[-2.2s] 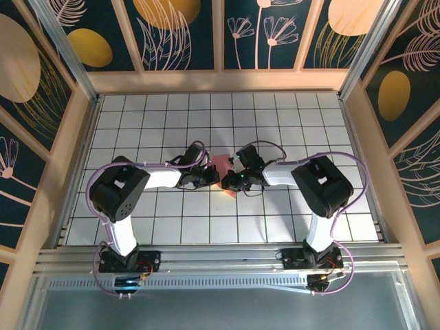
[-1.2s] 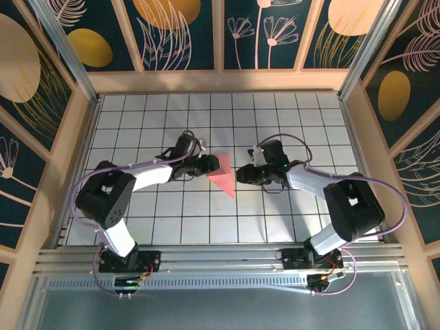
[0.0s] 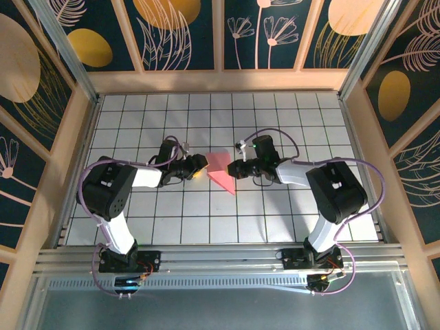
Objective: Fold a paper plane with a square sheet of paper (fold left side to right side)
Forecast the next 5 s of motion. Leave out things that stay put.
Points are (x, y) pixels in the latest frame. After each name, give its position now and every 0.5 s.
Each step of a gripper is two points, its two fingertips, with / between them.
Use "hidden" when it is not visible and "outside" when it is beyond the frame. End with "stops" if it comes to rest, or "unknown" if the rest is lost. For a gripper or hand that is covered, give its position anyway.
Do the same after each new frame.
robot's left gripper: (201, 169)/(208, 164) (207, 166)/(212, 162) (211, 164)/(212, 163) (217, 162)/(217, 161) (218, 163)/(218, 163) (218, 162)/(218, 162) (217, 163)/(217, 162) (213, 164)/(218, 160) (188, 151)/(196, 145) (199, 173)/(206, 168) (213, 174)/(221, 170)
robot's right gripper: (226, 171)/(226, 171) (227, 170)/(227, 170) (232, 167)/(237, 167) (232, 180)/(239, 178) (228, 188)/(236, 185) (230, 186)/(237, 183) (232, 185)/(236, 184) (233, 185)/(233, 185) (232, 185)/(232, 185) (231, 188)/(231, 188) (230, 190)/(230, 190)

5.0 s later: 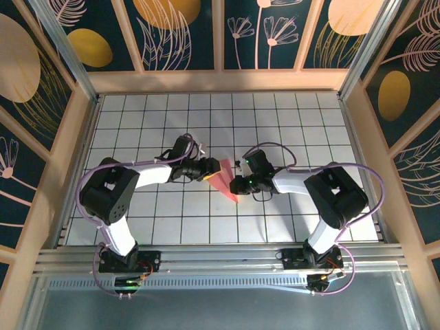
robot's right gripper: (230, 190)/(230, 190) (230, 190)/(230, 190) (230, 190)/(230, 190) (228, 186)/(233, 186) (228, 175)/(233, 176) (229, 177)/(230, 177) (232, 178)/(232, 178) stops

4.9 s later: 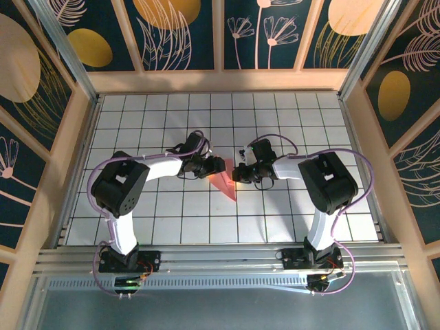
robot's left gripper: (214, 172)/(224, 169) (225, 165)/(225, 165) (223, 171)/(223, 171) stops
robot's right gripper: (232, 179)/(232, 179) (232, 179)/(232, 179) (232, 179)/(233, 179) (232, 178)/(233, 178) (234, 166)/(236, 166) (228, 192)/(228, 192) (229, 197)/(229, 197) (229, 198)/(229, 198) (229, 200)/(229, 200) (229, 188)/(229, 188) (229, 191)/(229, 191)

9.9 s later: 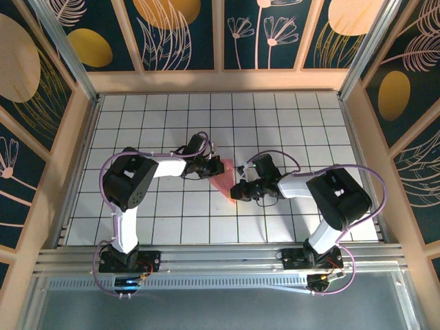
robot's left gripper: (223, 171)/(223, 171) (223, 171)/(223, 171) (223, 171)/(223, 171) (221, 171)/(221, 171) (218, 172)/(218, 172) (225, 179)/(225, 179) (226, 180)/(226, 180) (225, 178)/(225, 178) (225, 177)/(225, 177) (220, 167)/(221, 167) (215, 158)/(216, 157)

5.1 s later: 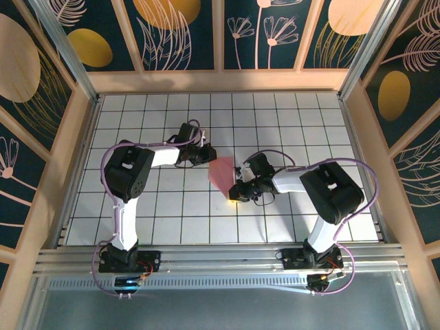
robot's left gripper: (214, 157)/(215, 157) (208, 157)/(209, 157) (226, 167)/(227, 167) (225, 170)/(225, 170) stops
robot's right gripper: (229, 200)/(229, 200) (229, 199)/(229, 199) (229, 200)/(229, 200) (228, 192)/(228, 192) (226, 186)/(226, 186) (225, 188)/(225, 188) (228, 194)/(228, 194) (227, 196)/(227, 196) (227, 199)/(227, 199) (228, 203)/(228, 203) (238, 190)/(240, 190)

